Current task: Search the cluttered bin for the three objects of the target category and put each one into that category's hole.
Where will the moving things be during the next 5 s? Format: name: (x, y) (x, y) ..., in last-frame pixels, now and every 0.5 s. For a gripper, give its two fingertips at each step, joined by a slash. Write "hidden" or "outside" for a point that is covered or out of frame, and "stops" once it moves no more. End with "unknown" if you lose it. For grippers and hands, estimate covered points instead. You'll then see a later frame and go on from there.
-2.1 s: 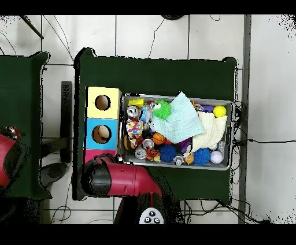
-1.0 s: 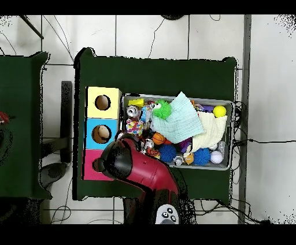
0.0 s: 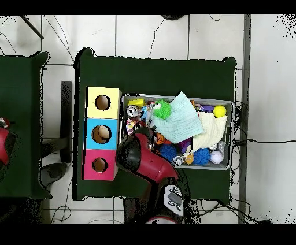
gripper: (149, 121)/(157, 126) (149, 123)/(156, 128) (146, 121)/(153, 127) (142, 119)/(149, 125) (140, 119)/(147, 125) (142, 120)/(149, 126) (147, 116)/(154, 122) (148, 111)/(154, 118) (137, 111)/(143, 117) (135, 110)/(141, 117) (138, 112)/(144, 118)

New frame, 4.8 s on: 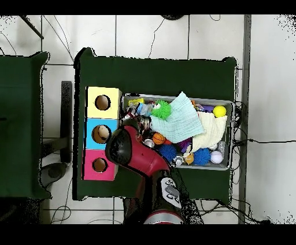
clear plastic bottle with blue label: (142, 110) (142, 110) (143, 109) (142, 105) (139, 103) (136, 102) stops
gripper: (136, 111)/(143, 117) (139, 111)/(145, 118) (143, 109)/(149, 116) (150, 105)/(155, 112) (146, 102)/(152, 109) (144, 101)/(149, 108) stops

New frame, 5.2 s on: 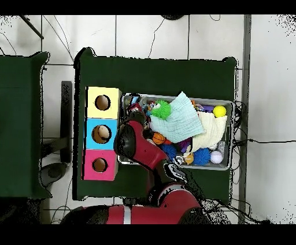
clear plastic bottle with blue label: (136, 101) (136, 100) (135, 100) (135, 100) (135, 100) (134, 100) (133, 99) (131, 100) (123, 106) stops
gripper: (143, 100)/(148, 106) (141, 98)/(145, 105) (141, 98)/(144, 105) (140, 98)/(144, 104) (140, 98)/(144, 104) (140, 98)/(144, 104) (137, 96)/(141, 103) (133, 99)/(138, 106) (124, 102)/(129, 108) stops

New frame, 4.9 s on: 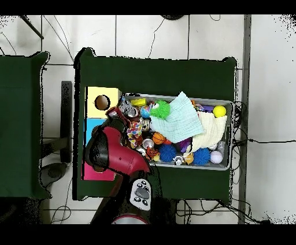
clear plastic bottle with blue label: (124, 106) (127, 108) (135, 107) (135, 110) (123, 116) (115, 118) (110, 120) (105, 123) (104, 127) (103, 129) (103, 129)
gripper: (126, 103)/(131, 109) (128, 104)/(133, 110) (139, 102)/(144, 108) (140, 104)/(146, 111) (123, 112)/(130, 118) (116, 113)/(123, 119) (114, 115)/(121, 121) (106, 118)/(113, 124) (105, 119)/(112, 125) (106, 124)/(113, 130) (104, 125)/(111, 130)

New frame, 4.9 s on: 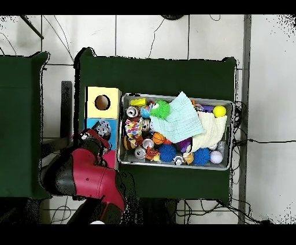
clear plastic bottle with blue label: (103, 129) (102, 129) (102, 130) (102, 131) (102, 135) (102, 137) (103, 135) (102, 134) (98, 136) (95, 139) (100, 137)
gripper: (104, 125)/(111, 130) (103, 125)/(110, 131) (103, 125)/(110, 131) (103, 125)/(111, 132) (102, 132)/(109, 139) (102, 135)/(109, 141) (103, 131)/(110, 138) (101, 128)/(109, 135) (96, 132)/(104, 139) (96, 134)/(104, 140) (101, 133)/(109, 139)

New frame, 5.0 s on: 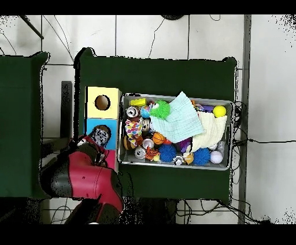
clear plastic bottle with blue label: (100, 137) (103, 137) (103, 135) (102, 136) (102, 135) (102, 137) (102, 138) (103, 137) (104, 136) (105, 135) (105, 134)
gripper: (100, 133)/(108, 139) (105, 133)/(112, 139) (104, 134)/(110, 139) (103, 134)/(110, 139) (103, 134)/(110, 139) (102, 134)/(110, 140) (103, 136)/(111, 141) (103, 136)/(111, 141) (105, 136)/(112, 141) (107, 135)/(115, 141) (108, 134)/(115, 140)

